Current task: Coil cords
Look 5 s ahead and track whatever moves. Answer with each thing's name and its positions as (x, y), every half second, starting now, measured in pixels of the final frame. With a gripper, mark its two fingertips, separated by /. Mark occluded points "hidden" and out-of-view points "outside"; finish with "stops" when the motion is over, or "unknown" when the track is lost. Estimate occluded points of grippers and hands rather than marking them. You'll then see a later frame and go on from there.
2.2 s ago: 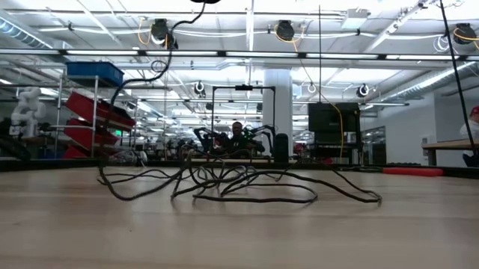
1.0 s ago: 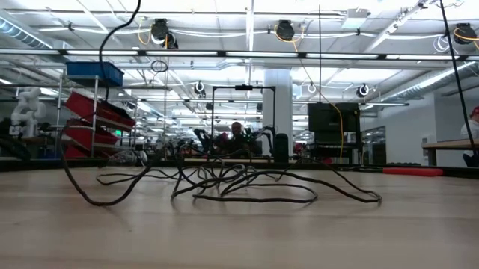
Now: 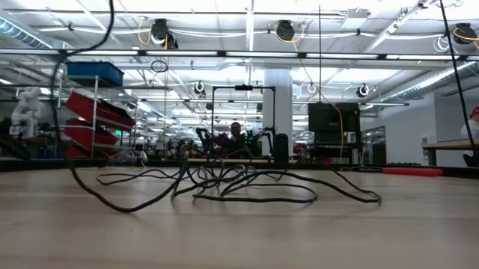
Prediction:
black cord: (199, 168) (207, 166) (205, 163) (205, 163) (207, 162) (208, 161) (211, 160) (217, 160) (219, 160) stops
robot's left gripper: outside outside outside outside outside outside outside (208, 6)/(208, 6) (223, 6)/(223, 6) outside outside

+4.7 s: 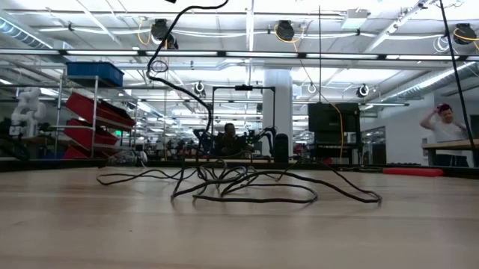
black cord: (221, 155) (219, 158) (216, 158) (214, 158) (212, 158) (207, 159) (207, 159) (214, 157) (217, 156) (215, 157) (213, 157)
robot's left gripper: outside outside outside outside outside outside outside (214, 7)/(214, 7) outside outside outside

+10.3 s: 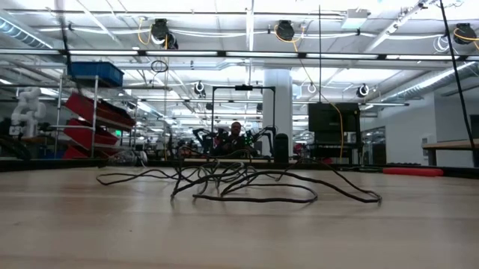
black cord: (204, 160) (215, 159) (219, 158) (220, 158) (220, 158) (219, 158) stops

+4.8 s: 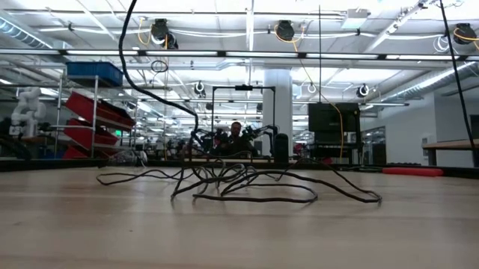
black cord: (216, 158) (215, 158) (215, 158) (214, 158) (212, 159) (210, 159) (209, 160) stops

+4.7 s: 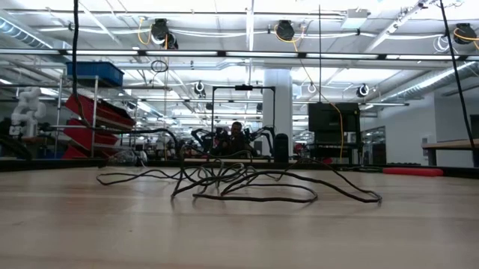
black cord: (206, 161) (206, 161) (206, 161) (206, 161) (207, 160) (209, 159) (223, 157) stops

